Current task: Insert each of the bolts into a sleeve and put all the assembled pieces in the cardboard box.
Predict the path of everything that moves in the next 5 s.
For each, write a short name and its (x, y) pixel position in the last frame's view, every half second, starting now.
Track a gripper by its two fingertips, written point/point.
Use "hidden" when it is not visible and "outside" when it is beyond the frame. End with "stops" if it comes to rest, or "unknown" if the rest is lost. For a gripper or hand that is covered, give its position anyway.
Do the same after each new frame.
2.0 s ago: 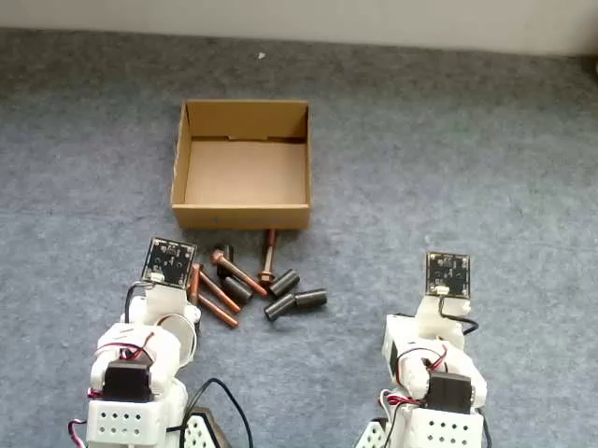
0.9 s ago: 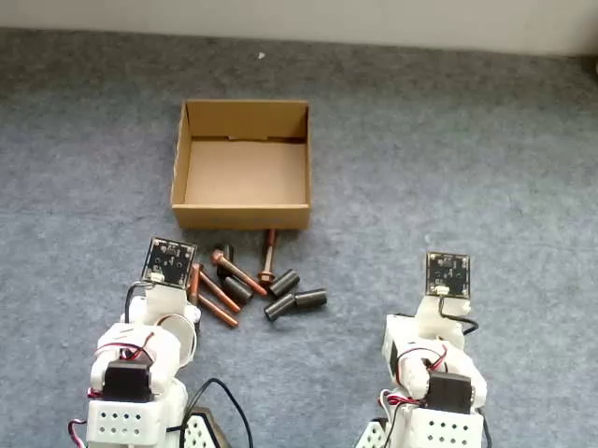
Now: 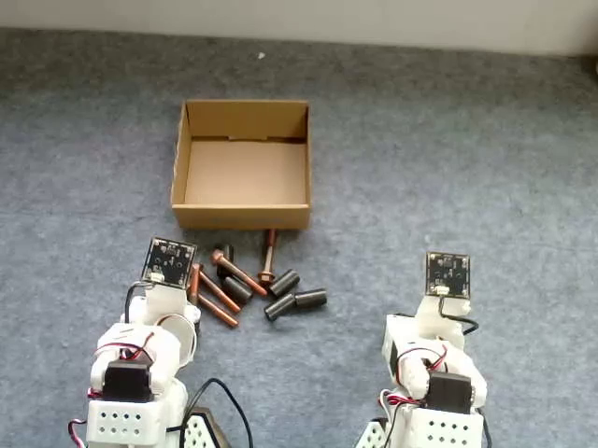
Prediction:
right gripper: (412, 315)/(420, 315) (410, 309)/(419, 308) (409, 293)/(418, 291) (401, 277)/(410, 274) (349, 287)/(362, 276) (308, 311)/(323, 287) (303, 312)/(317, 284) (307, 311)/(319, 287) (307, 308)/(316, 289) (316, 302)/(326, 286) (340, 287)/(356, 278)

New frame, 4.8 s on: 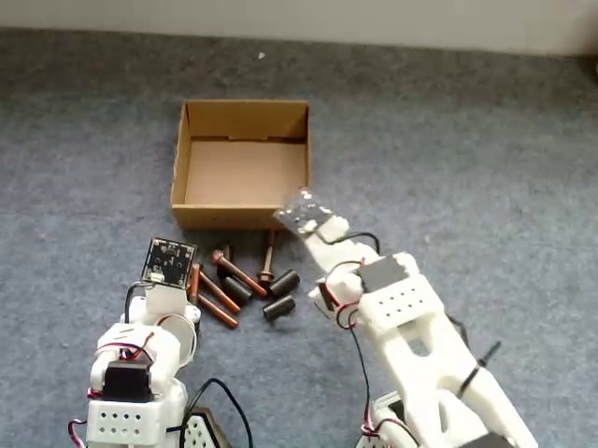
black sleeve: hidden (364, 272) (369, 267) (374, 263) (379, 259) stops
copper bolt: (239, 273) (239, 273) (239, 273) (239, 273) (239, 273) (239, 273) (239, 273) (239, 273) (241, 276) (231, 287) (227, 282)
black sleeve: (236, 289) (236, 289) (236, 289) (236, 289) (236, 289) (236, 289) (236, 289) (236, 289) (237, 292) (226, 305) (223, 308)
copper bolt: (216, 288) (216, 288) (216, 288) (216, 288) (216, 288) (216, 288) (216, 288) (216, 288) (216, 288) (208, 297) (206, 298)
copper bolt: (210, 306) (210, 306) (210, 306) (210, 306) (210, 306) (210, 306) (210, 306) (210, 306) (210, 306) (201, 310) (198, 311)
left gripper: (174, 303)/(181, 304) (174, 303)/(181, 305) (181, 295)/(189, 297) (187, 287)/(197, 288) (194, 279)/(206, 280) (200, 277)/(215, 273) (206, 275)/(225, 266) (206, 278)/(227, 267) (210, 284)/(234, 271) (215, 280)/(232, 272) (213, 276)/(227, 270)
right gripper: (328, 293)/(343, 281) (359, 278)/(377, 273) (363, 273)/(382, 268) (368, 268)/(387, 264) (373, 263)/(392, 259) stops

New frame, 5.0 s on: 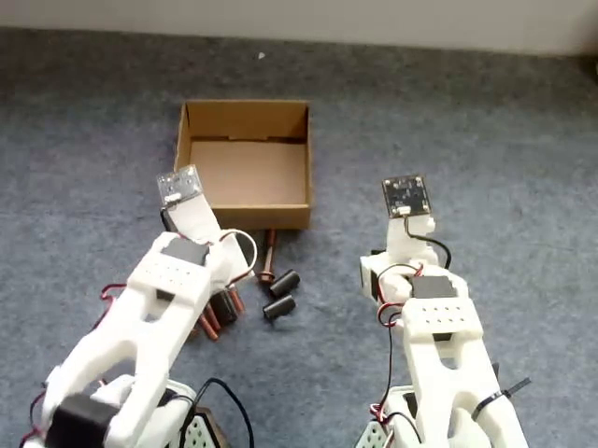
black sleeve: (379, 259) (379, 258) (382, 257) (375, 256) (350, 257) (326, 257) (304, 255) (283, 252) (276, 253) (272, 256) (269, 259)
copper bolt: (227, 282) hidden hidden (209, 253) (209, 227) (212, 209) (224, 216) (236, 223) (238, 226) (237, 229) (236, 232)
left gripper: (213, 276)/(227, 270) (199, 264)/(211, 262) (203, 252)/(214, 251) (205, 236)/(216, 235) (206, 206)/(215, 207) (212, 183)/(219, 185) (225, 189)/(232, 192) (238, 195)/(245, 198) (241, 198)/(247, 202) (240, 201)/(247, 205) (240, 204)/(247, 207)
right gripper: (373, 263)/(392, 259) (373, 262)/(392, 259) (372, 258)/(393, 254) (362, 254)/(384, 251) (337, 255)/(359, 248) (312, 257)/(333, 245) (290, 255)/(310, 241) (268, 252)/(288, 236) (261, 254)/(280, 238) (258, 258)/(276, 241) (255, 262)/(273, 244)

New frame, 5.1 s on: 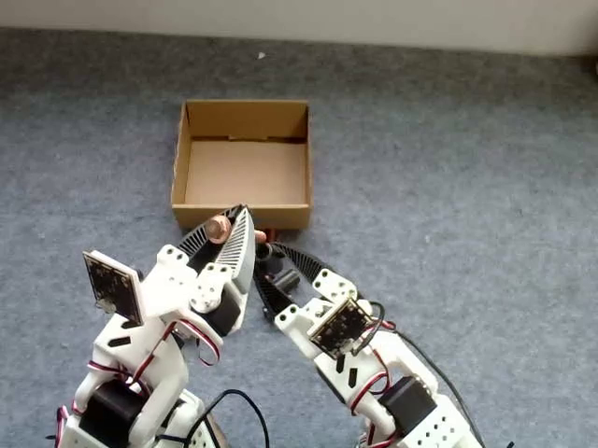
black sleeve: (269, 259) (269, 259) (270, 259) (272, 259) (271, 259) (274, 259) (292, 249) (305, 248) (316, 256) (307, 224) (297, 201)
copper bolt: (236, 232) (239, 236) (246, 245) (261, 247) (262, 249) (270, 255) (291, 248) (306, 248) (317, 256) (308, 225) (298, 203)
left gripper: (240, 204)/(247, 207) (243, 208)/(250, 211) (249, 217)/(255, 220) (261, 215)/(269, 219) (252, 212)/(275, 217) (249, 218)/(279, 229) (227, 233)/(275, 254) (151, 232)/(166, 237) (143, 272)/(150, 272) (147, 283)/(154, 283) (148, 284)/(155, 284)
right gripper: (255, 262)/(273, 244) (256, 262)/(273, 242) (257, 262)/(274, 242) (259, 262)/(276, 242) (258, 263)/(276, 243) (260, 261)/(279, 243) (276, 247)/(298, 232) (290, 244)/(312, 231) (301, 251)/(325, 240) (292, 225)/(316, 215) (283, 205)/(306, 195)

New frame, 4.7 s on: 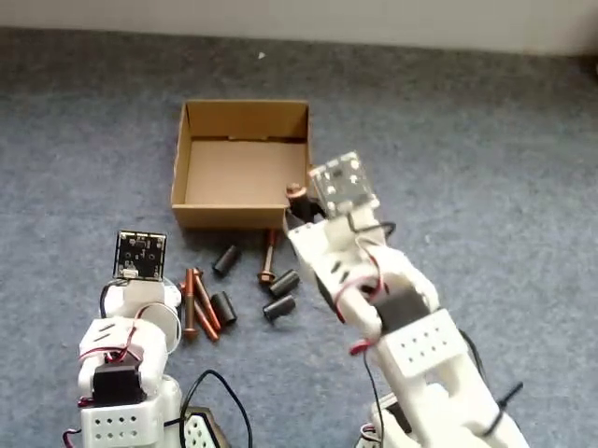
black sleeve: (301, 207) (294, 197) (287, 187) (281, 175) (284, 175) stops
copper bolt: (302, 209) (295, 199) (288, 188) (283, 178) (285, 177) stops
right gripper: (287, 211)/(310, 201) (281, 200)/(304, 191) (275, 190)/(297, 181) (268, 177)/(293, 169) (278, 189)/(306, 180) (288, 219)/(316, 209) (279, 266)/(308, 259) (271, 304)/(301, 300) (271, 301)/(302, 299) (271, 302)/(299, 293) (274, 306)/(292, 283)

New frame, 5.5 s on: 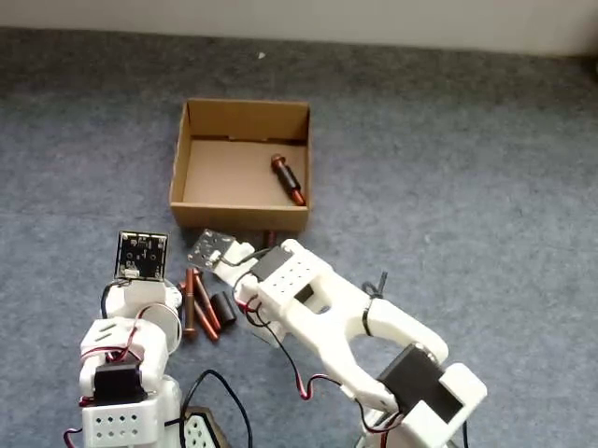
black sleeve: hidden hidden hidden hidden (322, 285) (338, 282) (352, 271) stops
copper bolt: (198, 311) (198, 311) (198, 311) (198, 311) (198, 311) (198, 311) (198, 311) (198, 311) (194, 313) (187, 316) (186, 316)
copper bolt: (190, 304) (190, 304) (190, 304) (190, 304) (190, 304) (190, 304) (190, 304) (190, 304) (180, 310) (164, 320) (155, 328)
left gripper: (148, 285)/(155, 285) (149, 285)/(156, 285) (149, 285)/(157, 285) (149, 285)/(157, 285) (149, 285)/(157, 285) (147, 285)/(155, 285) (138, 286)/(147, 287) (173, 298)/(188, 301) (176, 299)/(203, 301) (170, 298)/(200, 295) (179, 297)/(200, 295)
right gripper: (275, 318)/(288, 290) (273, 314)/(285, 292) (273, 311)/(285, 294) (278, 309)/(290, 293) (307, 295)/(323, 283) (327, 287)/(348, 277) (340, 274)/(363, 267) stops

